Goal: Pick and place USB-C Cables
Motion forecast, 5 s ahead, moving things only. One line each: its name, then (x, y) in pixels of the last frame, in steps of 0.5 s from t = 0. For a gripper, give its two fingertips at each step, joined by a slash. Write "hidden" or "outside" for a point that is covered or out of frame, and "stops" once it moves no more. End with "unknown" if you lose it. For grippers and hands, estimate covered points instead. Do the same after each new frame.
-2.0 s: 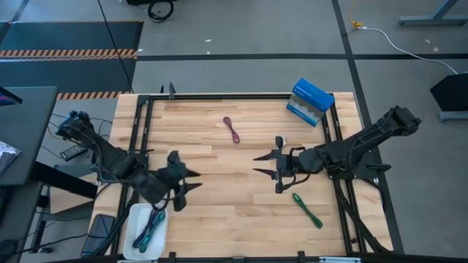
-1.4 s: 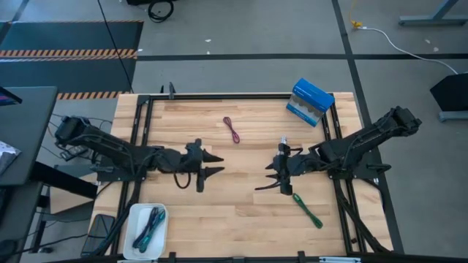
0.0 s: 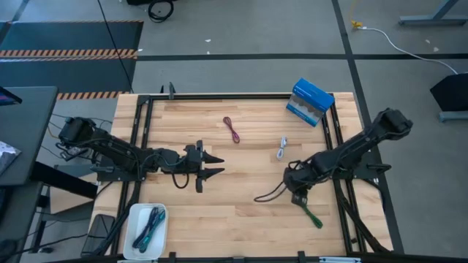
green bundled cable: (308, 211) hidden hidden hidden hidden (230, 175) (228, 174) (225, 172) (224, 173) (224, 174) (212, 181)
robot's left gripper: (224, 161)/(225, 169) (224, 162)/(225, 169) (224, 162)/(225, 170) (224, 162)/(225, 169) (225, 166)/(224, 174) (225, 167)/(223, 181) (226, 163)/(225, 178) (226, 163)/(225, 177) (228, 162)/(229, 168) (228, 164)/(228, 165) (215, 171)/(215, 173)
robot's right gripper: (296, 195)/(298, 189) (303, 208)/(306, 197) (300, 203)/(303, 195) (291, 194)/(291, 193) (251, 181)/(251, 181) (233, 179)/(233, 178) (226, 177)/(226, 176) (225, 174)/(225, 174) (225, 173)/(225, 172) (229, 178)/(228, 171) (237, 182)/(236, 173)

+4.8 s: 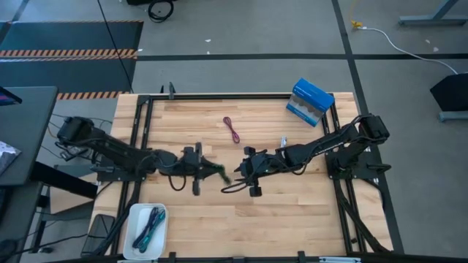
green bundled cable: (223, 174) (197, 193) (170, 212) (149, 227) stops
robot's left gripper: (223, 167)/(223, 168) (202, 186)/(202, 187) (170, 218)/(170, 219) (157, 212)/(158, 213) (152, 214)/(154, 216) (155, 221)/(159, 225) (177, 218)/(178, 221) (204, 175)/(201, 181) (220, 155)/(220, 162) (228, 151)/(230, 157) (227, 148)/(229, 154)
robot's right gripper: (236, 181)/(235, 172) (242, 178)/(241, 170) (248, 177)/(246, 168) (247, 177)/(246, 168) (247, 177)/(246, 168) (247, 176)/(246, 168) (244, 173)/(243, 165) (242, 170)/(243, 162) (247, 166)/(248, 158) (255, 155)/(259, 149) (261, 141)/(265, 135)

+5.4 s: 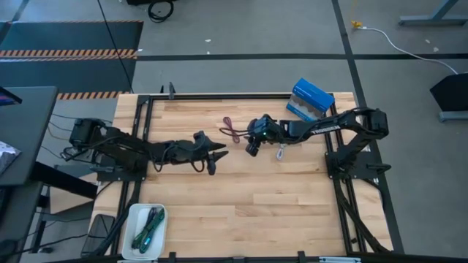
maroon bundled cable: (231, 130) (231, 130) (231, 130) (231, 130) (231, 130) (231, 130) (229, 131) (227, 133) (230, 135) (233, 143) (232, 152)
robot's left gripper: (226, 146)/(229, 152) (227, 149)/(229, 155) (228, 155)/(229, 161) (228, 156)/(229, 162) (228, 156)/(229, 162) (228, 156)/(229, 162) (229, 156)/(230, 162) (229, 157)/(229, 164) (228, 159)/(228, 166) (224, 166)/(223, 174) (221, 160)/(222, 172)
robot's right gripper: (245, 137)/(249, 132) (235, 142)/(238, 136) (235, 143)/(238, 137) (236, 139)/(240, 134) (236, 140)/(239, 134) (235, 138)/(239, 133) (236, 141)/(238, 138) (238, 141)/(238, 140) (243, 137)/(244, 136) (251, 153)/(251, 152) (246, 165)/(246, 164)

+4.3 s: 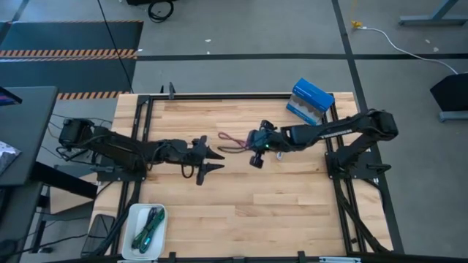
maroon bundled cable: (233, 140) (232, 148) (231, 157) (230, 166) (230, 167) (202, 187) (175, 207) (147, 226) (143, 235) (140, 239) (139, 238)
robot's left gripper: (225, 159)/(225, 167) (222, 162)/(222, 172) (221, 157)/(222, 170) (221, 163)/(221, 165) (220, 164)/(221, 165) (220, 167)/(220, 167) (186, 189)/(186, 190) (145, 222)/(145, 223) (140, 234)/(140, 235) (137, 235)/(137, 236) (137, 229)/(137, 230)
robot's right gripper: (248, 144)/(248, 144) (250, 162)/(250, 161) (244, 168)/(244, 166) (244, 168)/(244, 166) (245, 172)/(245, 169) (250, 174)/(250, 167) (257, 166)/(257, 159) (257, 166)/(257, 159) (256, 170)/(257, 162) (254, 173)/(255, 166) (255, 176)/(255, 169)

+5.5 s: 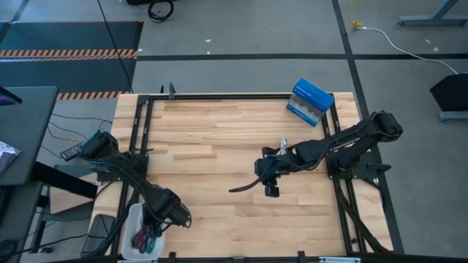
green bundled cable: (146, 229) (150, 220) stops
maroon bundled cable: (140, 237) (143, 226) (143, 224) stops
white bundled cable: (282, 148) (282, 148) (282, 148) (282, 148) hidden hidden hidden hidden (253, 164) (250, 171) (248, 175)
white plastic bin: (144, 232) (146, 222) stops
robot's left gripper: (144, 220)/(144, 223) (149, 210)/(149, 215) (146, 208)/(149, 221) (179, 195)/(182, 206) (210, 168)/(215, 178) (233, 172)/(235, 181) (238, 172)/(239, 180) (239, 172)/(240, 180) (237, 175)/(238, 183) (232, 167)/(235, 176) (238, 170)/(241, 186)
robot's right gripper: (257, 181)/(256, 174) (257, 181)/(256, 173) (258, 184)/(257, 176) (258, 164)/(259, 157) (269, 158)/(272, 152) (279, 150)/(284, 146) (279, 150)/(285, 146) (280, 151)/(283, 149) (267, 159)/(267, 158) (253, 177)/(253, 175) (251, 179)/(251, 177)

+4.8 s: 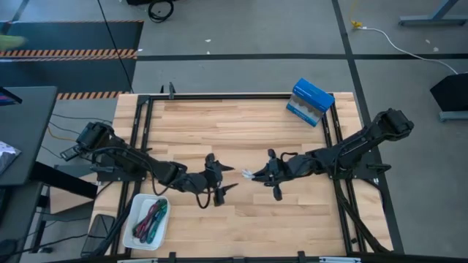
white bundled cable: (249, 175) (247, 176) (246, 178) (246, 178) (246, 178) (233, 189) (219, 200) (168, 215) (156, 218) stops
robot's left gripper: (234, 168)/(238, 183) (240, 168)/(243, 185) (242, 169)/(245, 186) (245, 168)/(247, 184) (246, 174)/(247, 177) (244, 175)/(244, 177) (223, 186)/(224, 188) (171, 209)/(172, 210) (155, 210)/(157, 212) (152, 208)/(158, 215) (198, 175)/(200, 182)
robot's right gripper: (252, 179)/(252, 177) (250, 180)/(250, 178) (249, 182)/(249, 180) (249, 182)/(249, 180) (249, 183)/(249, 179) (251, 185)/(250, 180) (252, 182)/(251, 178) (252, 182)/(252, 178) (252, 182)/(252, 178) (253, 182)/(252, 178) (253, 171)/(253, 166)

